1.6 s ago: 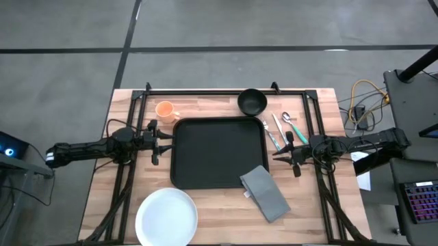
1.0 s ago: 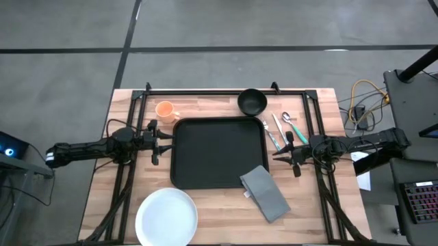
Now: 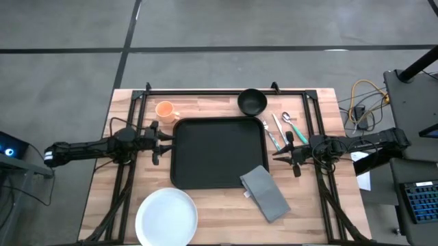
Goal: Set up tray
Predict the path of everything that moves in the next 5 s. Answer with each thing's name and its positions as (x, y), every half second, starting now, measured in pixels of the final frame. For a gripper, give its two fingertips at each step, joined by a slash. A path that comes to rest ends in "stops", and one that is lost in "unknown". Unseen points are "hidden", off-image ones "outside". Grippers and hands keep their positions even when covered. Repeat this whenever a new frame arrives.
robot's left gripper: (176, 139)/(176, 145) (174, 129)/(176, 136) (169, 119)/(172, 125) (165, 117)/(168, 123) (165, 112)/(169, 117) (163, 112)/(168, 116) (164, 109)/(168, 113) (165, 110)/(169, 115) (164, 113)/(168, 118) (165, 116)/(168, 120) (168, 121)/(168, 121)

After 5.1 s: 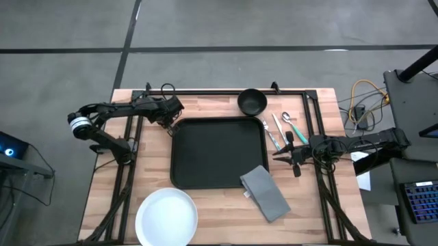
robot's left gripper: (168, 121)/(168, 121) (168, 119)/(168, 119) (175, 120)/(175, 120) (180, 125)/(180, 125) (186, 130)/(186, 130) (190, 132)/(190, 132) (188, 134)/(188, 134) stops

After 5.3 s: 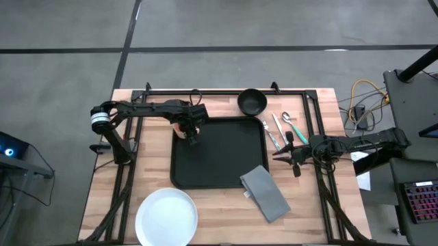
robot's left gripper: (190, 129)/(191, 133) (191, 127)/(192, 131) (192, 128)/(192, 132) (196, 125)/(196, 130) (198, 136)/(197, 140) (201, 136)/(200, 140) (200, 133)/(200, 137) (201, 129)/(201, 134) (200, 126)/(200, 131) (200, 125)/(200, 130) (199, 123)/(199, 127)

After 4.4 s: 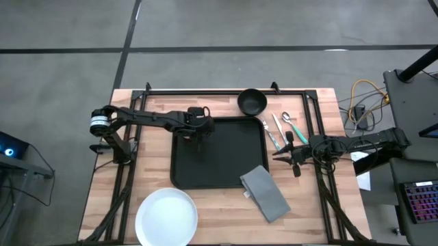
robot's left gripper: (200, 126)/(200, 131) (199, 124)/(199, 128) (198, 121)/(198, 125) (197, 114)/(197, 118) (202, 127)/(202, 132) (199, 127)/(199, 131) (199, 123)/(199, 127) (197, 119)/(197, 124) (197, 120)/(197, 124) (201, 122)/(201, 127) (198, 134)/(199, 138)

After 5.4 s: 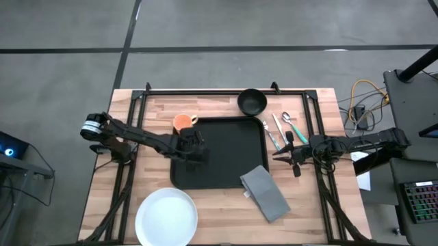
white plate: (166, 218) (166, 218) (166, 218) (166, 218) (166, 218) (166, 218) (166, 218) (166, 218) (167, 218) (172, 217) (177, 221)
robot's left gripper: (197, 146)/(198, 151) (196, 164)/(196, 169) (192, 176)/(192, 181) (187, 184)/(187, 189) (172, 184)/(174, 189) (162, 187)/(164, 191) (157, 189)/(159, 192) (156, 191)/(158, 194) (157, 193)/(159, 196) (159, 196)/(159, 196) (163, 201)/(163, 201)

